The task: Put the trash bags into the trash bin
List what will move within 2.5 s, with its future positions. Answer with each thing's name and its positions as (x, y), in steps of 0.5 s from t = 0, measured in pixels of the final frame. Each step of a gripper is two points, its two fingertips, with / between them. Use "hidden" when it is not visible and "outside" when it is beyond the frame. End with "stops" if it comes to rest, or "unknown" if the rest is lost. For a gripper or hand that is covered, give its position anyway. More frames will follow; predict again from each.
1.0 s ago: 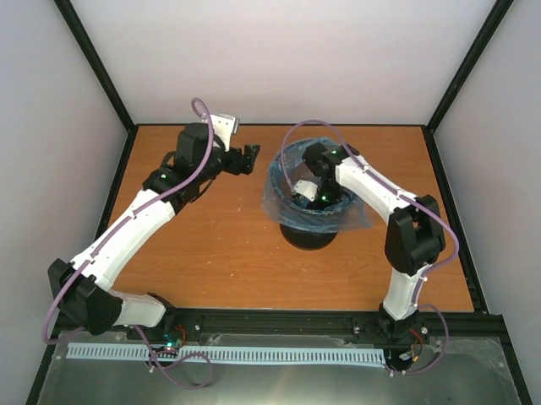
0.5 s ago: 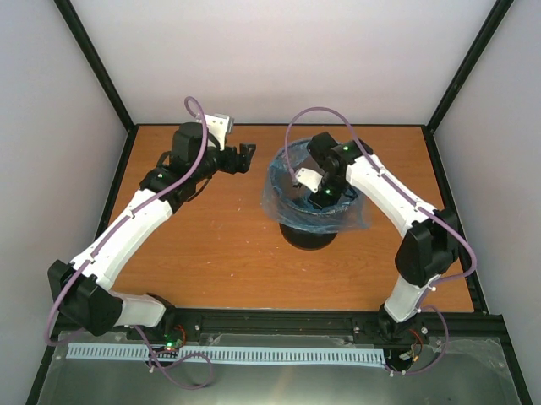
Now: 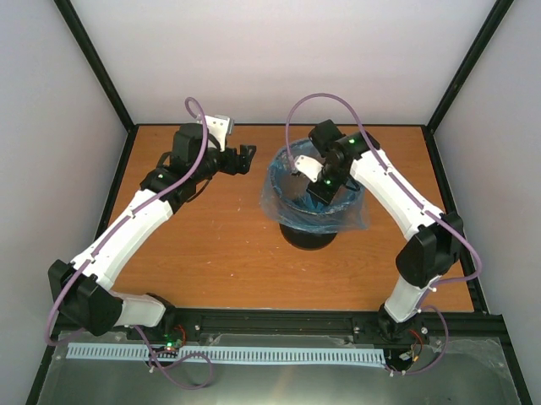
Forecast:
robot's left gripper: (226, 142)/(255, 148) (226, 142)/(255, 149) (223, 146)/(253, 152) (196, 177)/(227, 185) (181, 172)/(215, 178) (180, 173)/(214, 179)
robot's right gripper: (313, 198)/(314, 198) (316, 174)/(323, 166) (367, 166)/(403, 156) (373, 185)/(409, 180) (400, 169)/(440, 177) (398, 170)/(437, 177)

